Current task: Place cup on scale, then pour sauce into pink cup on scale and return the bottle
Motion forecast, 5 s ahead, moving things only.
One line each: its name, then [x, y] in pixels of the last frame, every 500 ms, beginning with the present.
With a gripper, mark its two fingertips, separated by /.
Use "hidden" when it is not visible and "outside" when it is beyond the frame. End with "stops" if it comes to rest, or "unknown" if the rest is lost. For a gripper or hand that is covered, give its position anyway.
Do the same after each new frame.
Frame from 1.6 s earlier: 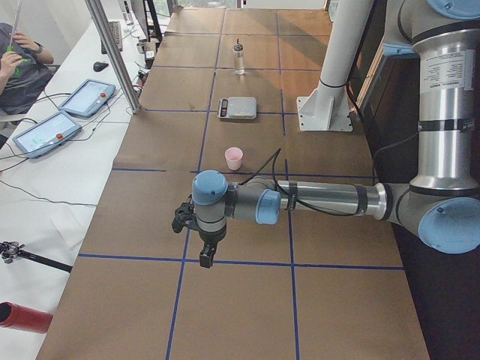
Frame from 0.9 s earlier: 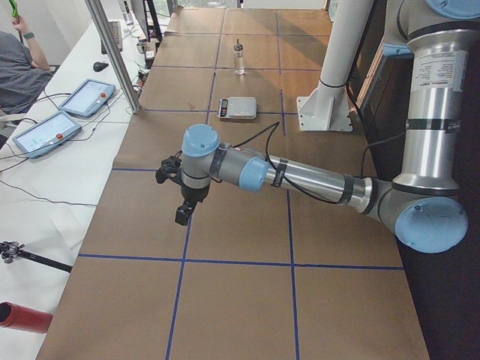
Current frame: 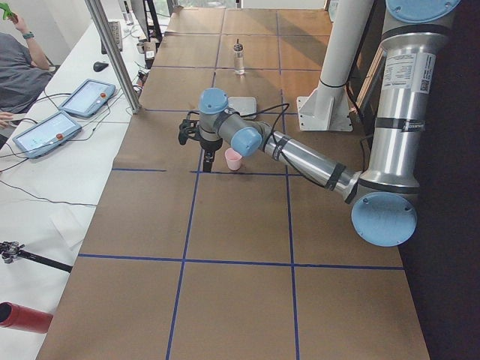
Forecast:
pink cup: [234, 158] [234, 158] [234, 158] [234, 156] [231, 136] [228, 117] [233, 105] [240, 96] [242, 98] stops
robot's left gripper: [209, 171]/[213, 151] [234, 170]/[232, 153] [233, 171]/[232, 155] [236, 169]/[235, 158] [233, 153]/[233, 153] [229, 121]/[229, 121] [240, 100]/[240, 100] [244, 99]/[243, 99] [246, 101]/[245, 100] [243, 97]/[238, 86] [218, 99]/[217, 84]

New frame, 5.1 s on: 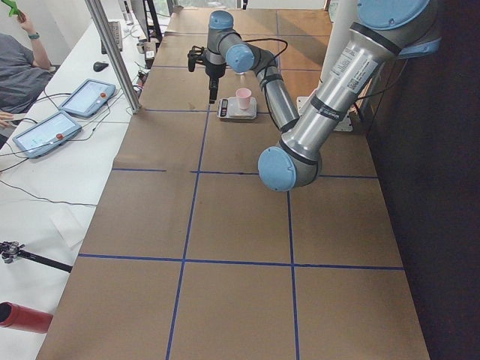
clear glass sauce bottle: hidden [239, 58] [239, 58] [239, 58] [239, 58] [239, 58] [237, 57] [233, 55] [229, 53] [228, 54] [230, 58]
robot's left gripper: [211, 105]/[212, 90] [188, 136]/[199, 122] [183, 155]/[195, 141] [182, 157]/[195, 144] [182, 158]/[195, 144] [182, 158]/[194, 144] [182, 158]/[194, 144] [181, 162]/[194, 148] [172, 205]/[189, 189] [174, 234]/[193, 217] [173, 238]/[192, 220]
robot's right gripper: [245, 12]/[246, 7] [251, 34]/[253, 27] [250, 52]/[253, 44] [245, 60]/[247, 51] [242, 65]/[244, 56] [240, 67]/[242, 57] [236, 66]/[238, 57] [232, 63]/[232, 55] [227, 62]/[225, 53] [227, 64]/[223, 52] [231, 68]/[227, 57]

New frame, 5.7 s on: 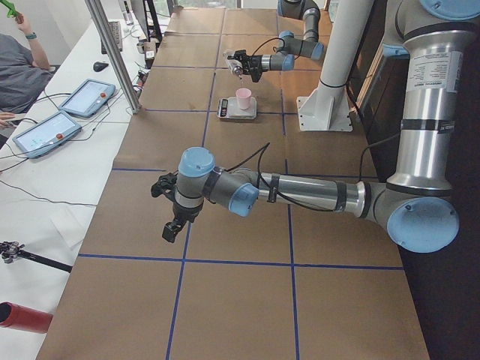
clear glass sauce bottle: [234, 65] [234, 65] [235, 66] [237, 68] [239, 70] [234, 64] [227, 55] [230, 52] [233, 51] [235, 53] [237, 55]
robot's left gripper: [172, 240]/[190, 222] [171, 243]/[189, 225] [170, 243]/[188, 224] [168, 241]/[187, 223] [168, 240]/[186, 222] [166, 238]/[185, 220] [165, 235]/[183, 217] [163, 232]/[183, 214] stops
robot's right gripper: [231, 69]/[228, 60] [231, 67]/[228, 60] [232, 69]/[228, 60] [236, 76]/[232, 65] [238, 80]/[234, 69] [234, 76]/[231, 66] [225, 63]/[225, 55] [228, 59]/[229, 53] [230, 58]/[231, 52] [233, 61]/[234, 55] [234, 63]/[235, 56]

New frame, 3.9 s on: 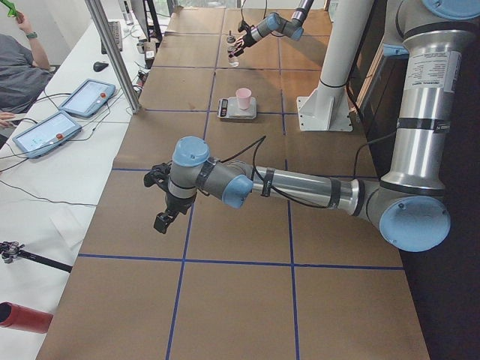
robot's left gripper: [163, 231]/[183, 214] [163, 231]/[182, 214] [163, 231]/[183, 214] [163, 231]/[182, 214] [162, 230]/[182, 213] [163, 230]/[182, 213] [167, 235]/[186, 217] [183, 246]/[199, 225] [199, 260]/[213, 238] [205, 272]/[217, 248] [202, 274]/[212, 247]
robot's right gripper: [230, 58]/[231, 52] [232, 60]/[233, 54] [234, 62]/[235, 56] [240, 64]/[240, 55] [256, 59]/[256, 48] [262, 33]/[259, 22] [248, 7]/outside [239, 5]/outside [239, 10]/[236, 3] [240, 12]/[238, 6] [239, 11]/[239, 6]

